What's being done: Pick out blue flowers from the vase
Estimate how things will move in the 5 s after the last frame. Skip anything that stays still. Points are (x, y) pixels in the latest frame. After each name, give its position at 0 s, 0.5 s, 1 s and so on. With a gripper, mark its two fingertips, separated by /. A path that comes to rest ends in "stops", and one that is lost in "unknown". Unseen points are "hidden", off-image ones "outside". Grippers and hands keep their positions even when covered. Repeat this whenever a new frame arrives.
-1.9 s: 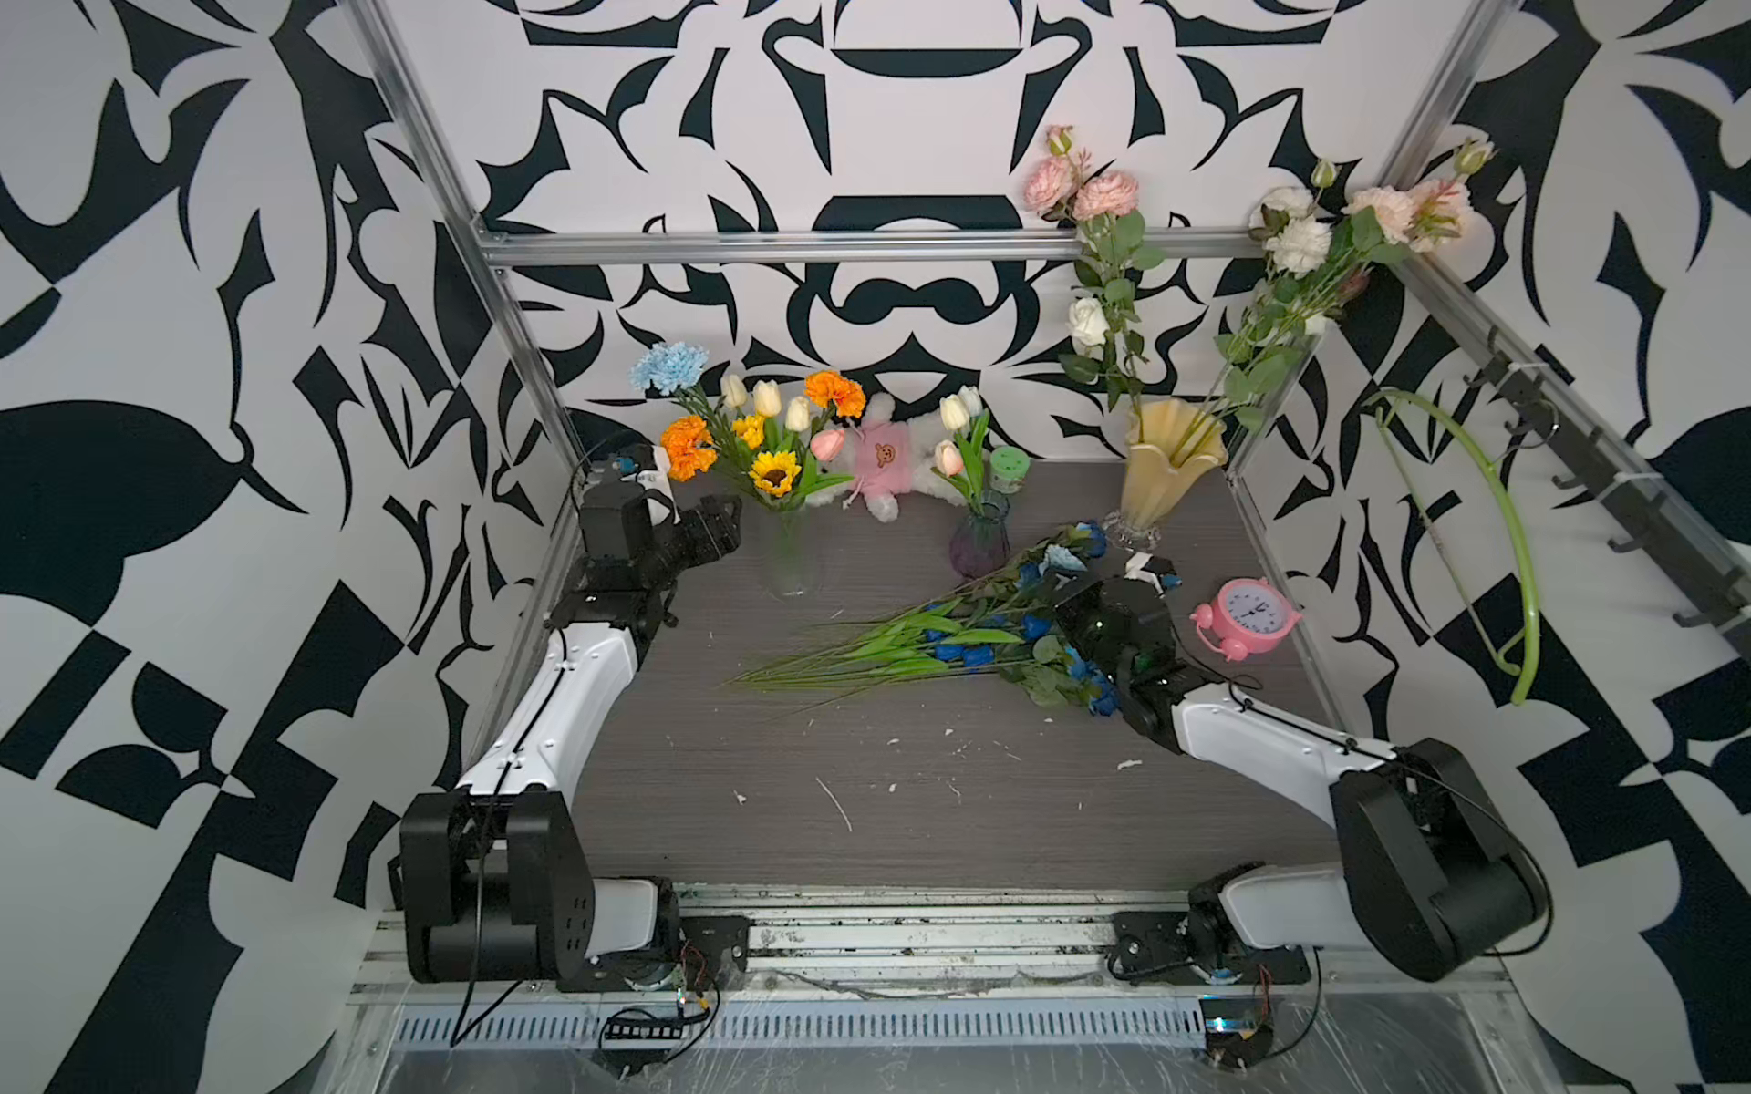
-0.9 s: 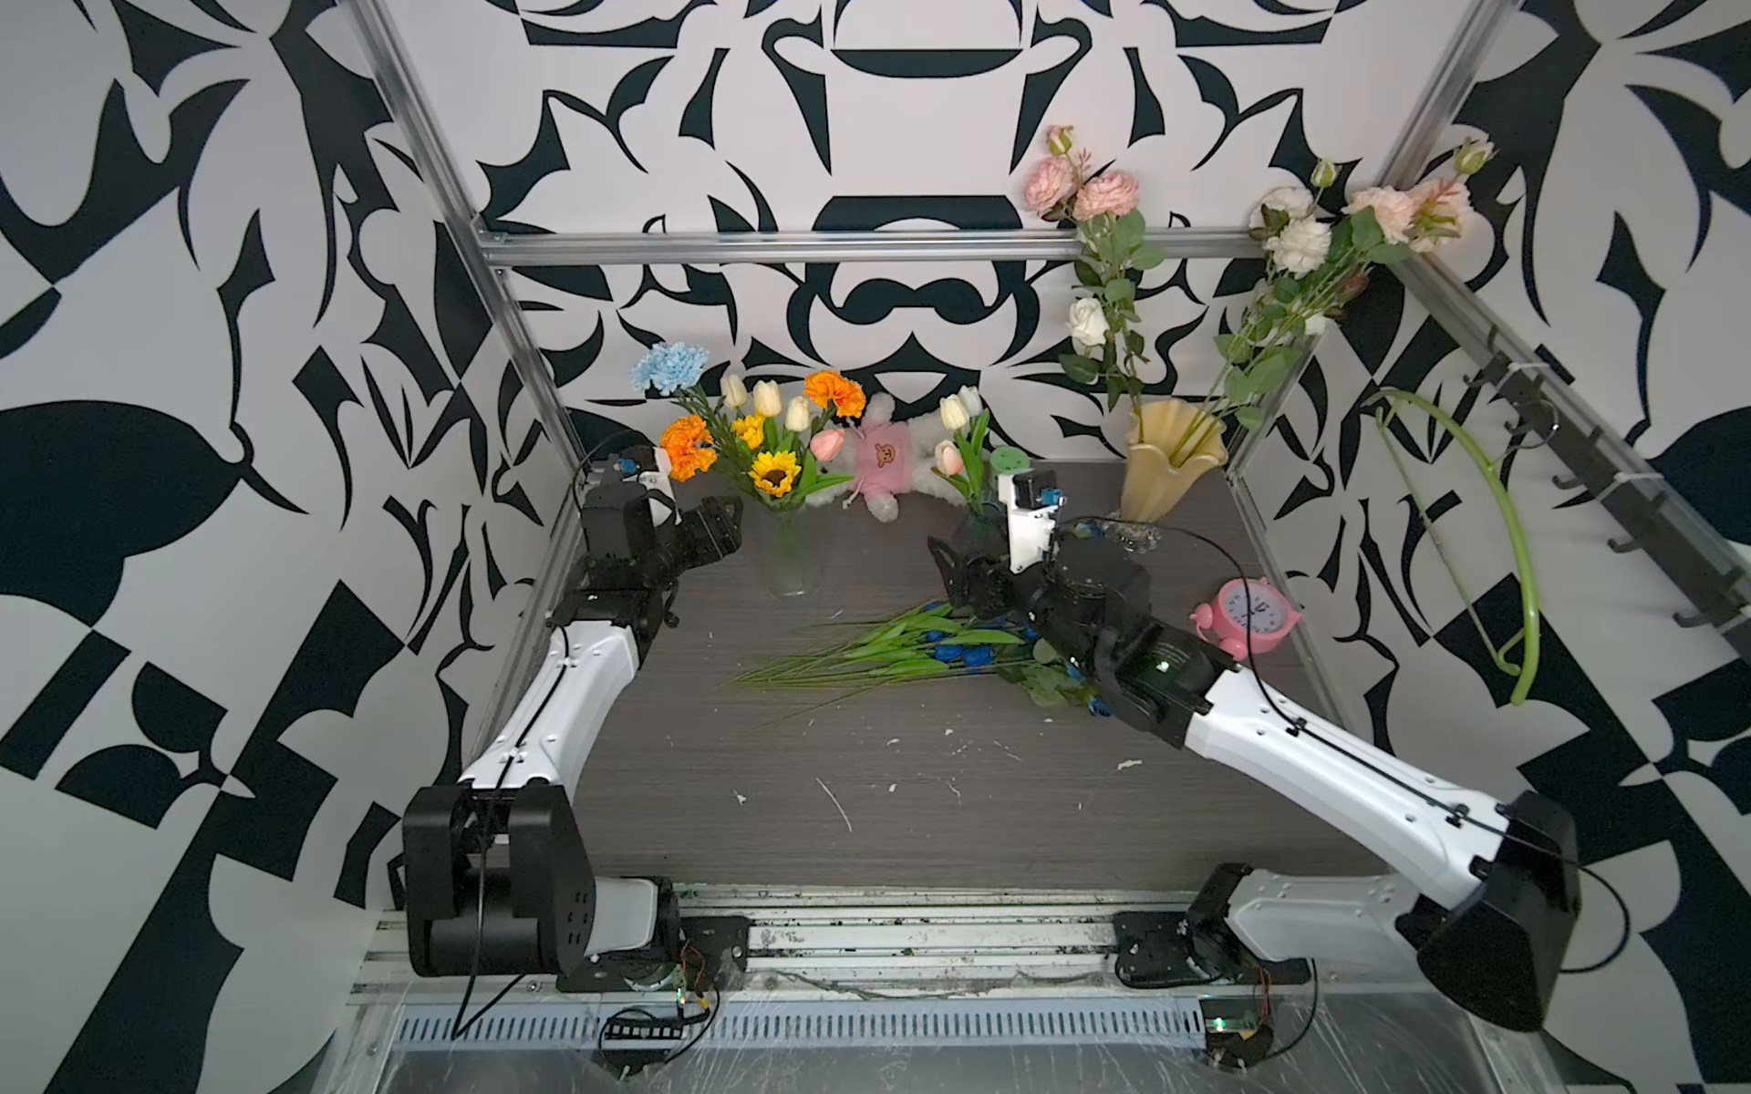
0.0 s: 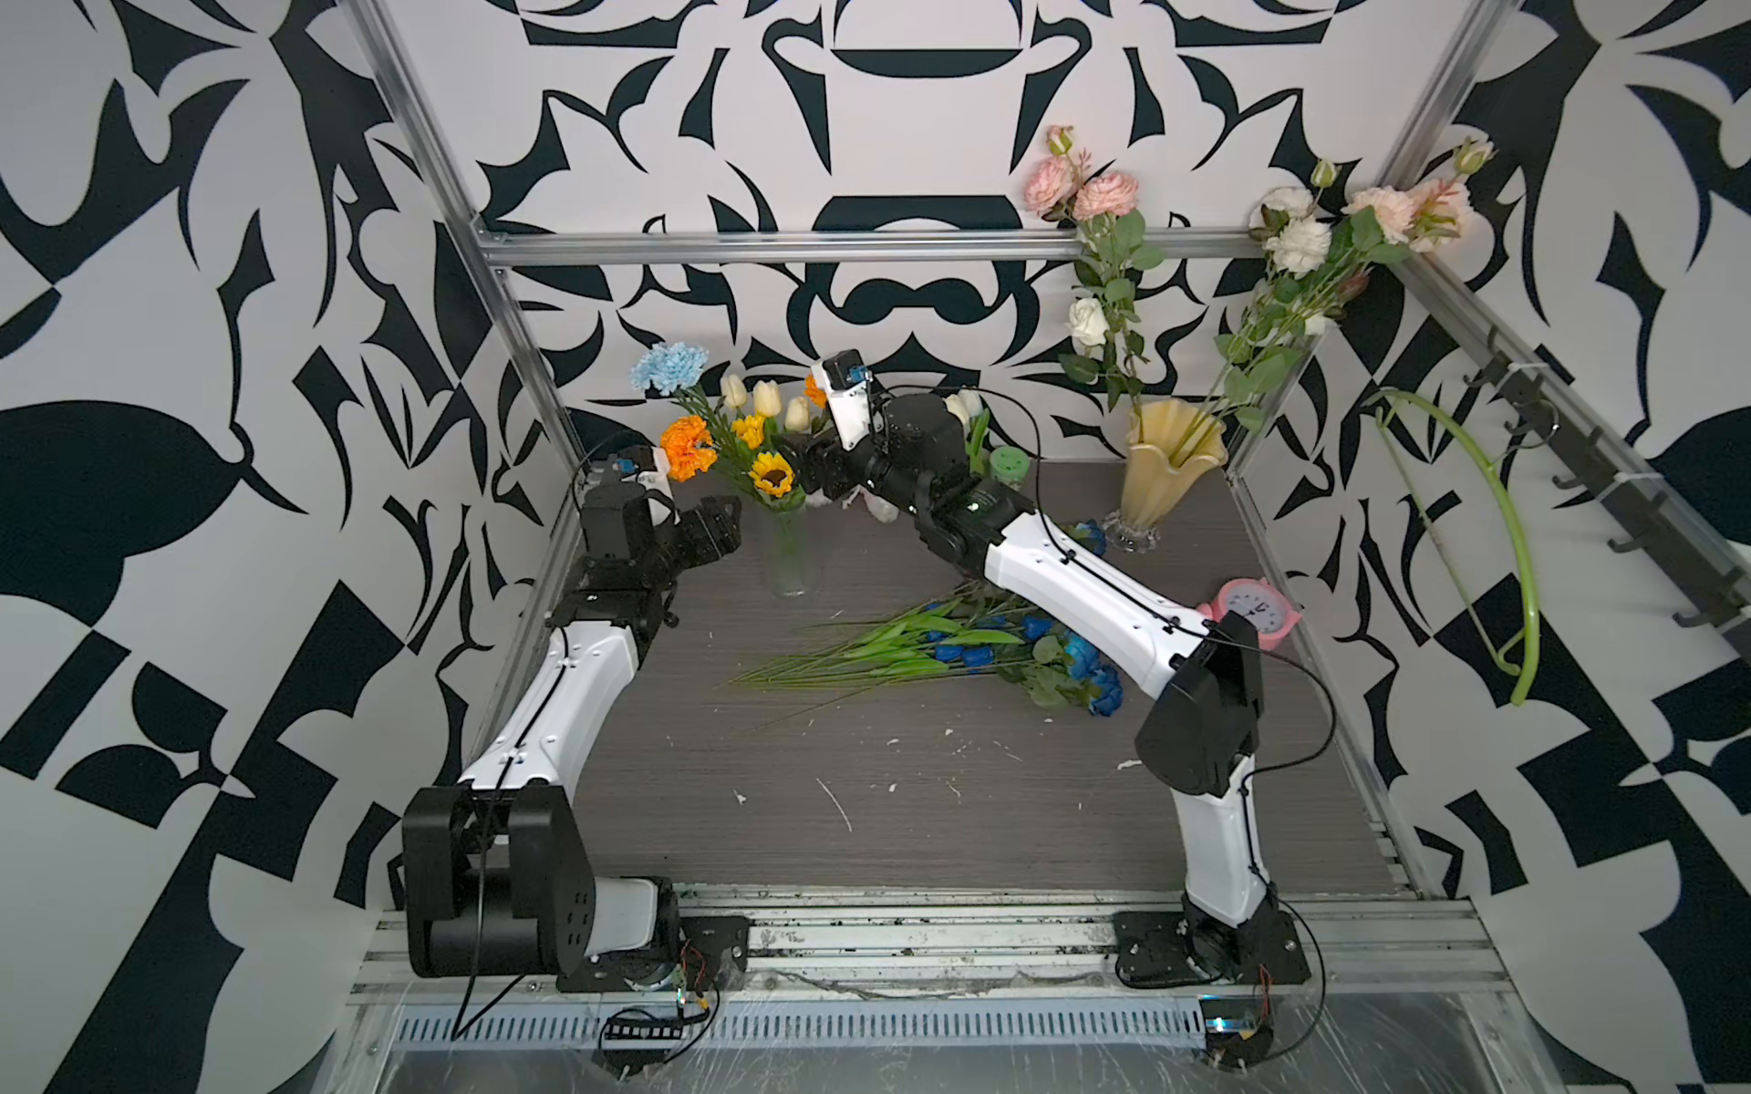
light blue carnation: (695, 399) (695, 399) (695, 399) (695, 399) (695, 399) (703, 404) (722, 413) (739, 419) (741, 380) (753, 382) (754, 374)
light blue carnation: (676, 394) (676, 394) (676, 394) (676, 394) (679, 395) (690, 397) (710, 398) (728, 397) (730, 365) (711, 388) (706, 428)
left gripper: (731, 498)/(741, 533) (714, 495)/(725, 531) (654, 488)/(665, 516) (650, 451)/(664, 479) (654, 422)/(672, 447) (663, 407)/(683, 429) (677, 399)/(697, 424) (690, 391)/(712, 418) (701, 384)/(725, 416) stops
right gripper: (802, 484)/(796, 446) (758, 443)/(747, 405) (748, 453)/(728, 414) (741, 456)/(719, 418) (731, 454)/(712, 417) (729, 451)/(717, 419) (738, 450)/(734, 427) (747, 447)/(750, 433) (747, 421)/(750, 410) (753, 413)/(755, 402) (756, 406)/(759, 395)

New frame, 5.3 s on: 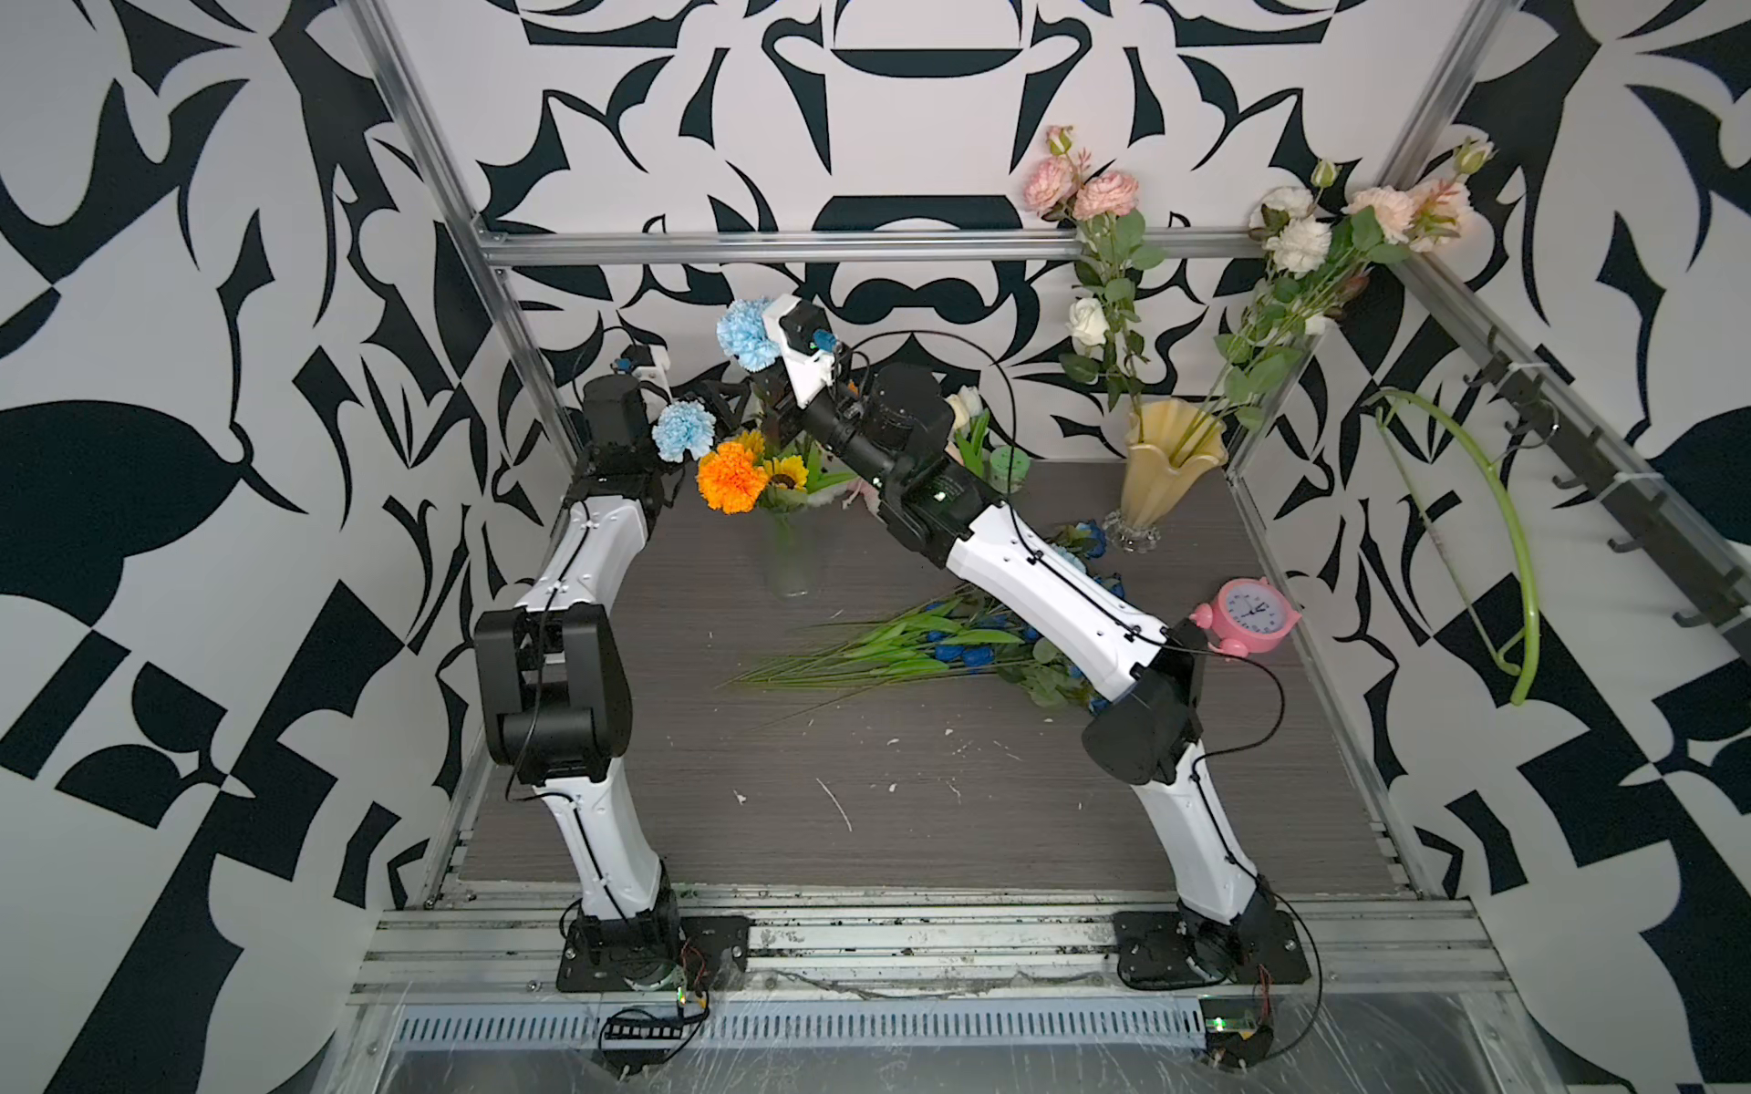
light blue carnation: (755, 369) (908, 257) (1149, 380) (1106, 466) (1062, 552) (1033, 569) (1017, 565) stops
left gripper: (700, 386)/(728, 413) (717, 377)/(739, 408) (719, 377)/(739, 408) (719, 385)/(737, 412) (719, 392)/(736, 417) (719, 397)/(736, 420) (719, 400)/(736, 422) (719, 402)/(736, 424) (717, 402)/(734, 425) (706, 404)/(722, 428) (689, 414)/(705, 440)
right gripper: (758, 402)/(761, 391) (878, 252)/(884, 238) (1130, 361)/(1138, 353) (1086, 455)/(1093, 445) (1043, 550)/(1049, 537) (1027, 562)/(1036, 537) (1020, 552)/(1033, 520) (993, 534)/(1004, 497) (887, 508)/(877, 465) (809, 573)/(787, 536) (770, 562)/(749, 529)

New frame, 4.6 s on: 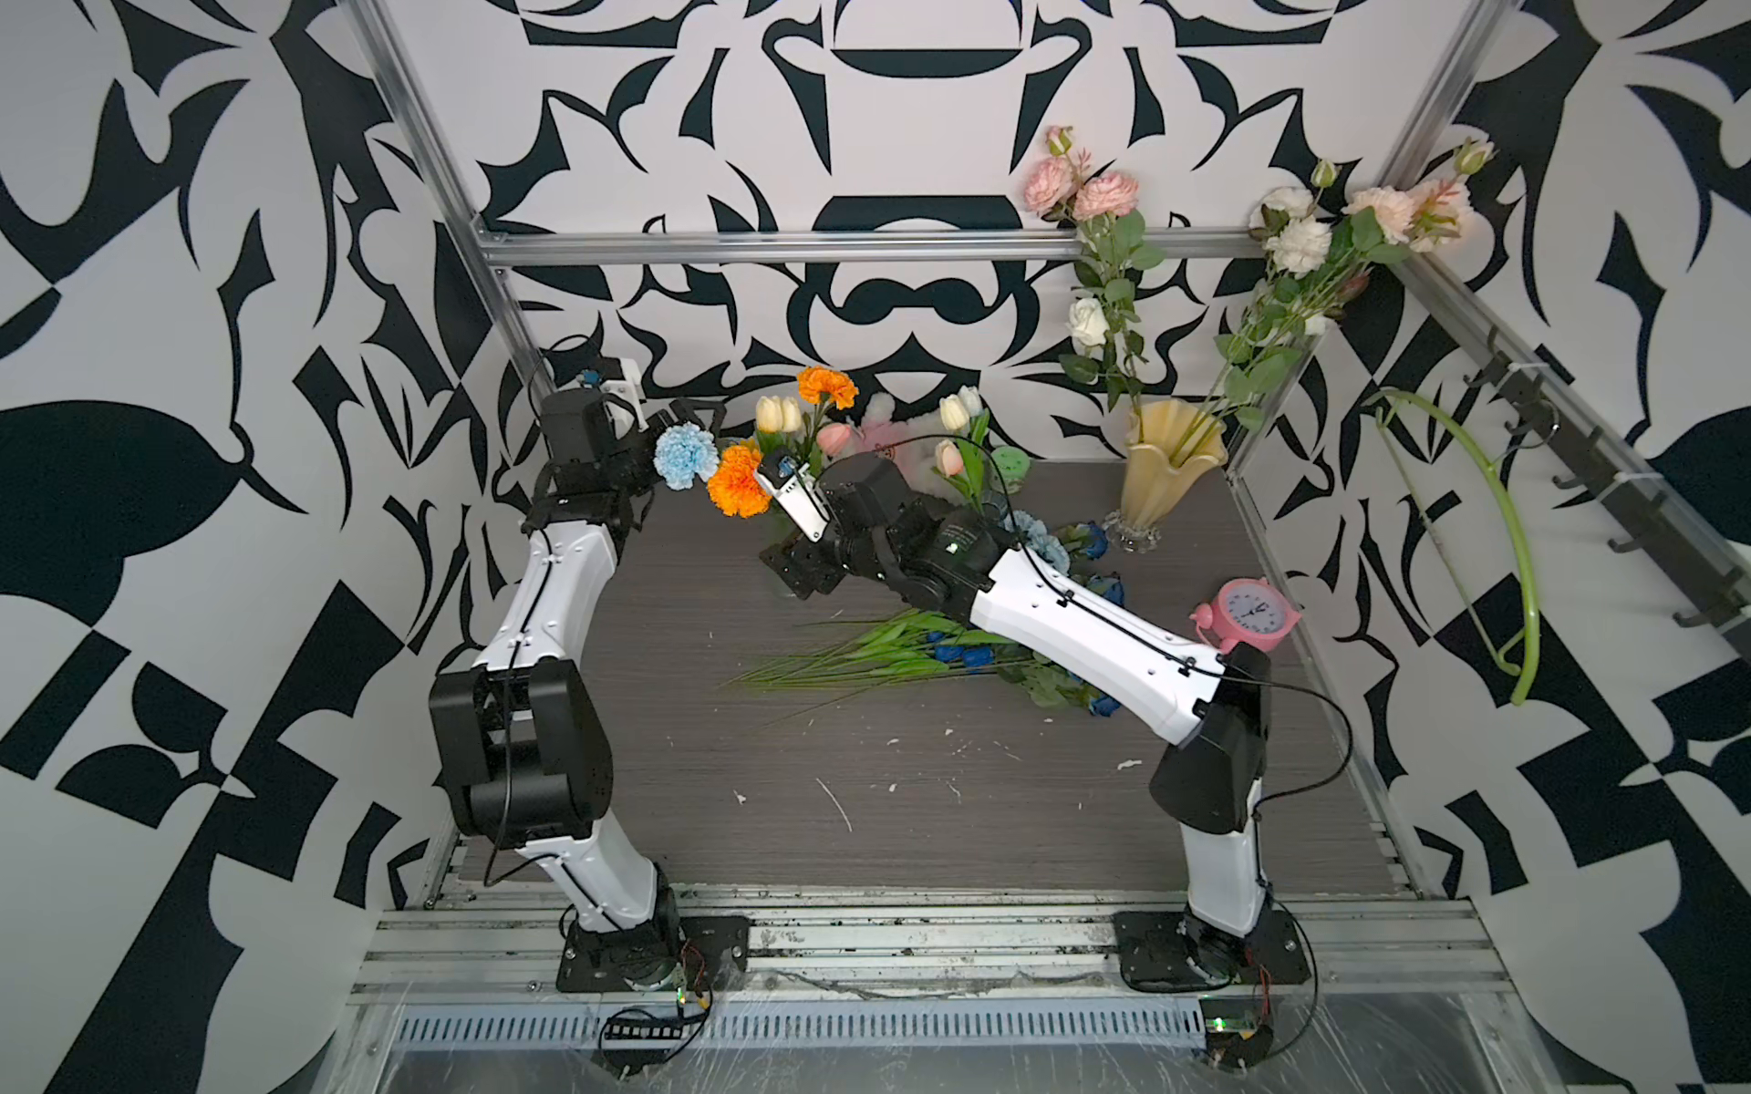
light blue carnation: (706, 468) (706, 470) (701, 475) (728, 476) (713, 476) (710, 470) (710, 461) (713, 448) (707, 417) (694, 374) (657, 348)
left gripper: (703, 405)/(719, 429) (684, 417)/(700, 444) (667, 449)/(681, 479) (684, 438)/(698, 481) (703, 491)/(712, 530) (709, 490)/(719, 526) (712, 480)/(725, 512) (716, 463)/(726, 488) (715, 431)/(721, 448) (705, 387)/(710, 401) (667, 379)/(673, 392)
right gripper: (788, 591)/(763, 555) (764, 552)/(744, 519) (765, 488)/(751, 457) (774, 476)/(761, 446) (791, 452)/(780, 419) (817, 452)/(808, 419) (838, 454)/(830, 421) (844, 463)/(834, 428) (858, 466)/(847, 428) (874, 472)/(865, 434) (923, 466)/(917, 424)

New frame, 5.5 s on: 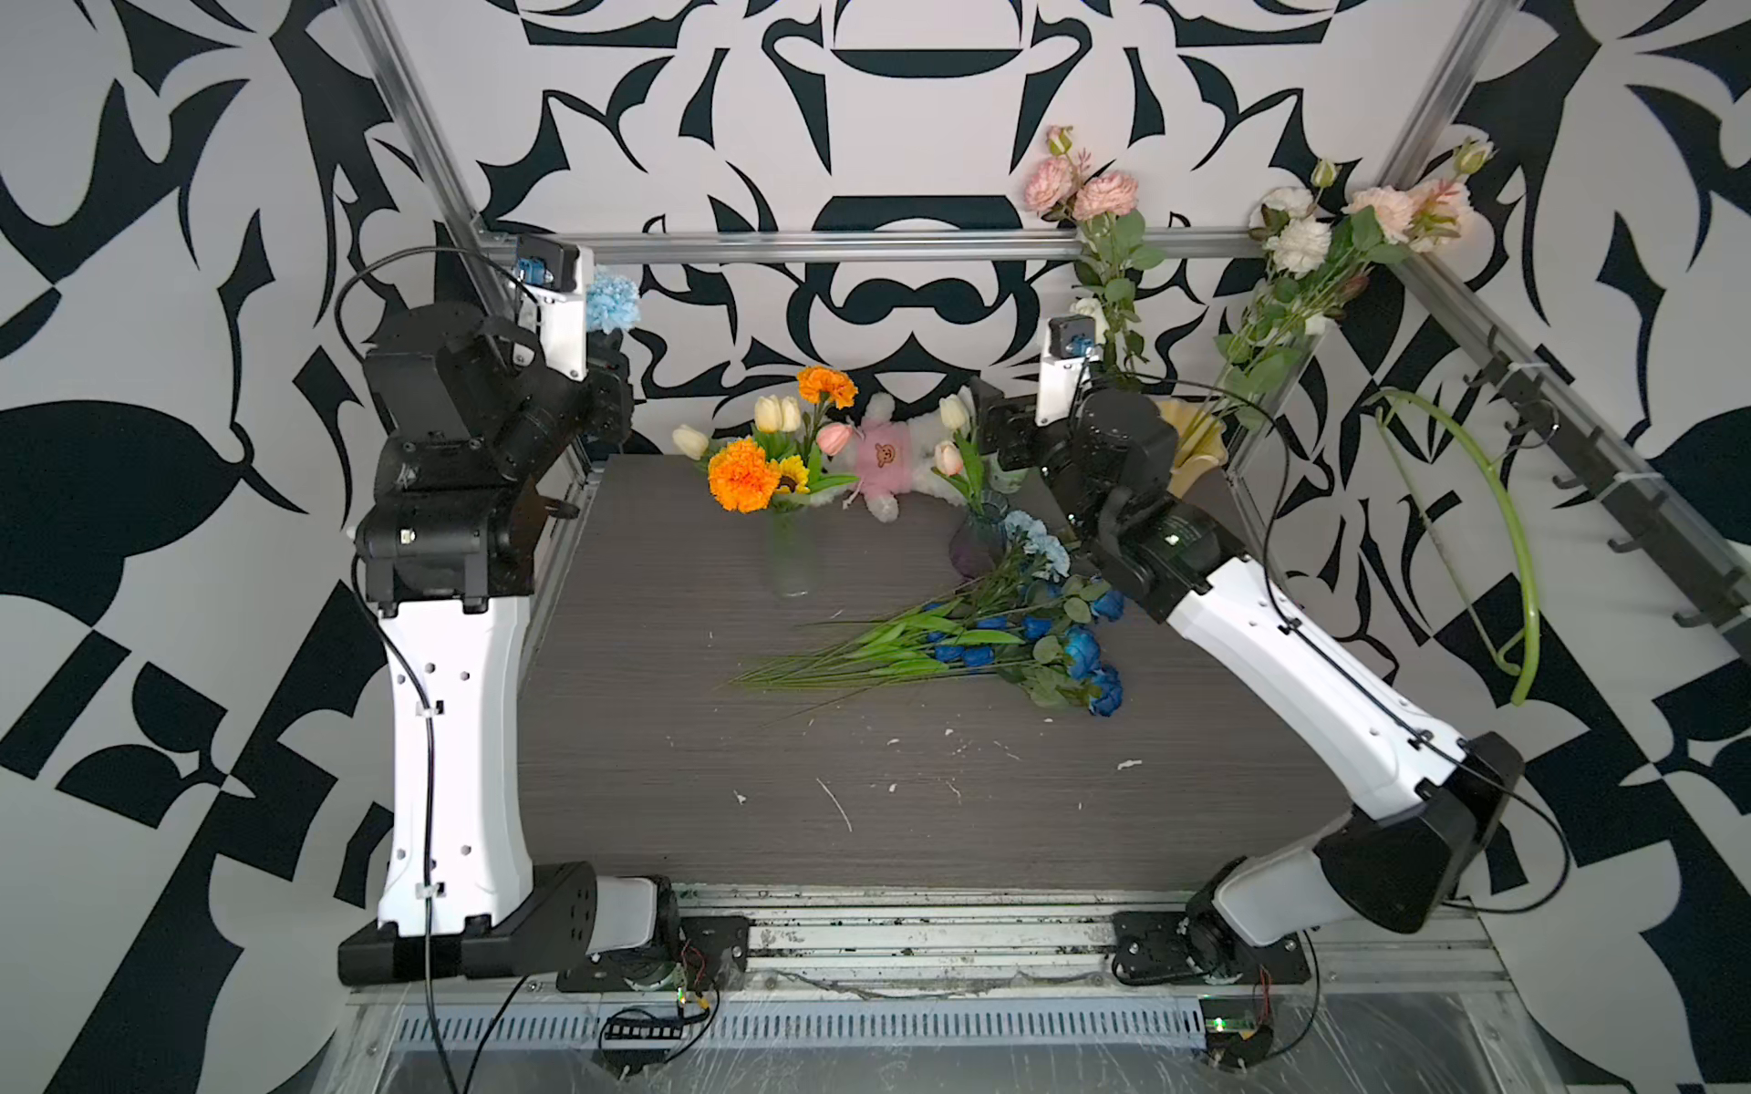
light blue carnation: (613, 334) (735, 523) (915, 584) (1005, 593) (1023, 604) stops
left gripper: (621, 388)/(627, 402) (731, 555)/(737, 567) (919, 585)/(924, 596) (1008, 587)/(1013, 598) (1022, 590)/(1029, 601) (995, 565)/(1010, 579) (848, 532)/(859, 559) (638, 532)/(656, 577) (605, 592)/(634, 636) (646, 627)/(671, 670) (678, 614)/(695, 662)
right gripper: (985, 451)/(982, 405) (1055, 482)/(1058, 430) (1114, 525)/(1122, 475) (1149, 581)/(1157, 534) (1154, 606)/(1162, 556) (1151, 620)/(1157, 571) (1149, 630)/(1155, 581) (1149, 647)/(1153, 599) (1144, 665)/(1149, 620) (1129, 670)/(1132, 626) (1109, 676)/(1110, 630)

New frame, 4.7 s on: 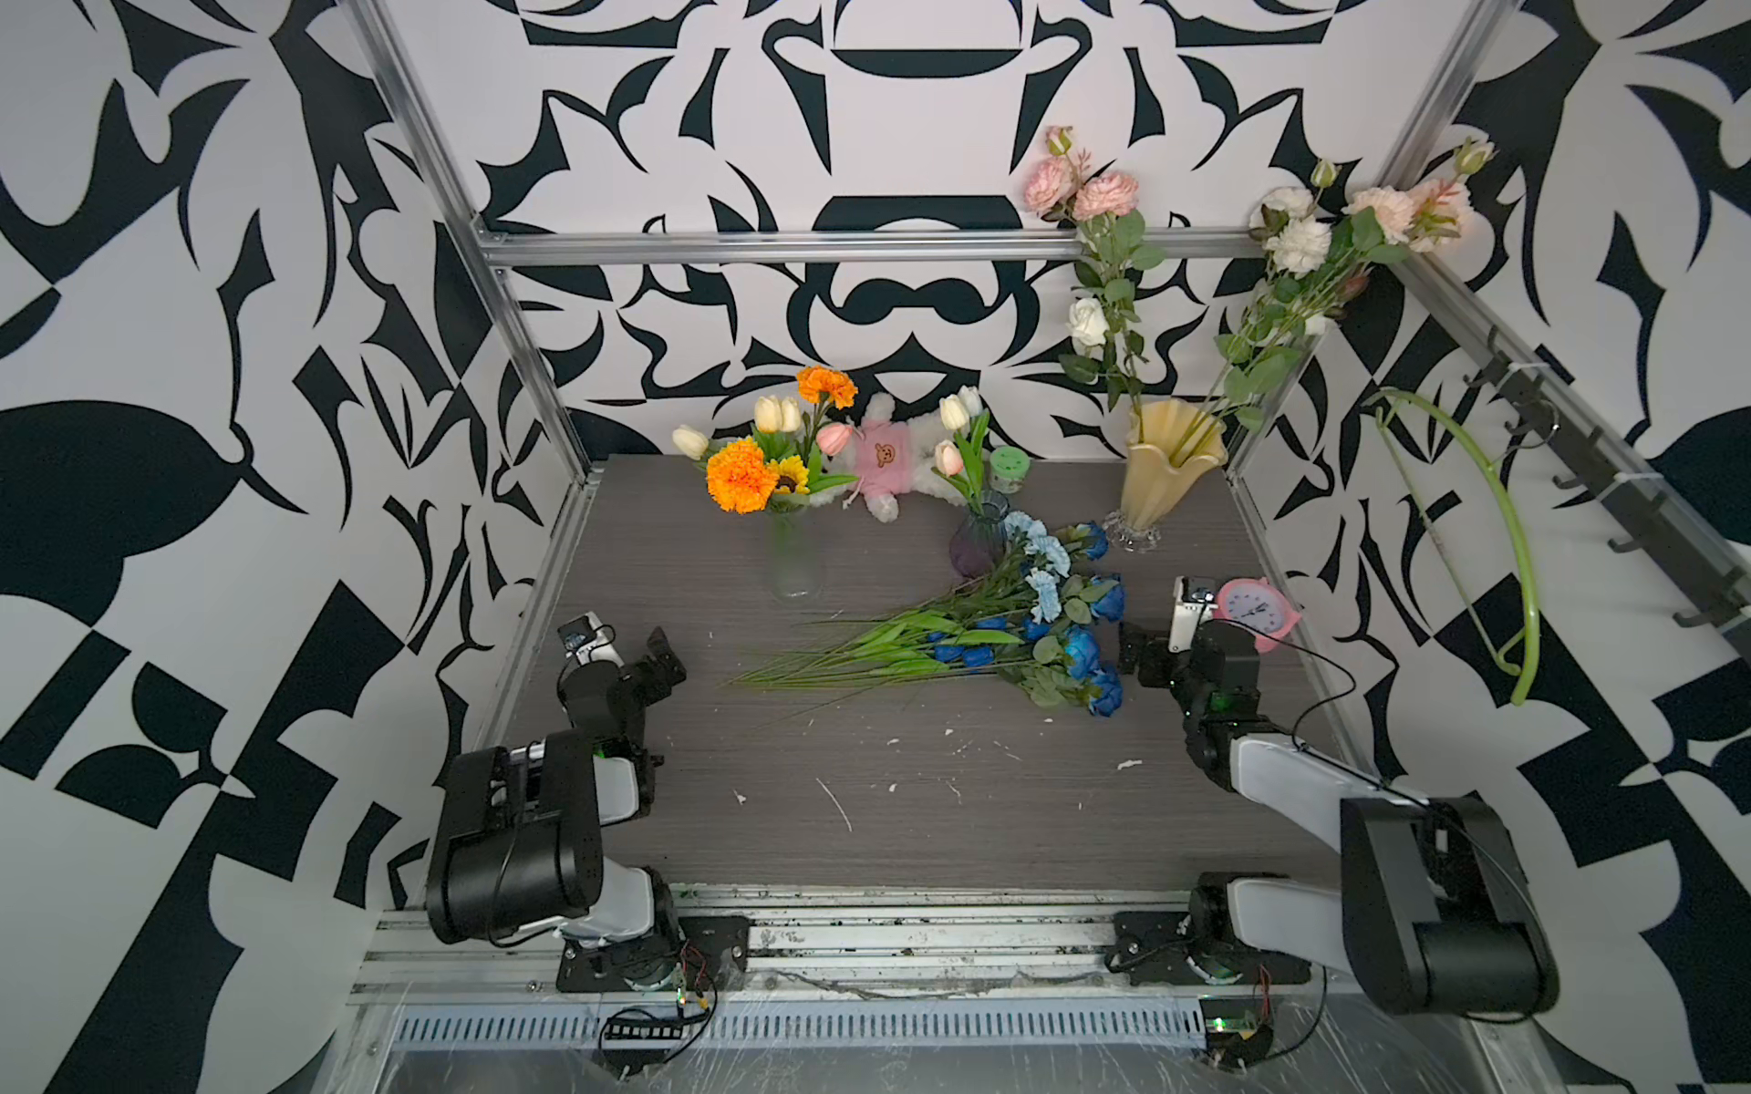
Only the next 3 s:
left gripper: (662, 629)/(684, 673) (687, 607)/(700, 656) (698, 610)/(709, 659) (700, 610)/(711, 659) (690, 607)/(704, 657) (710, 612)/(718, 662) (709, 613)/(717, 662)

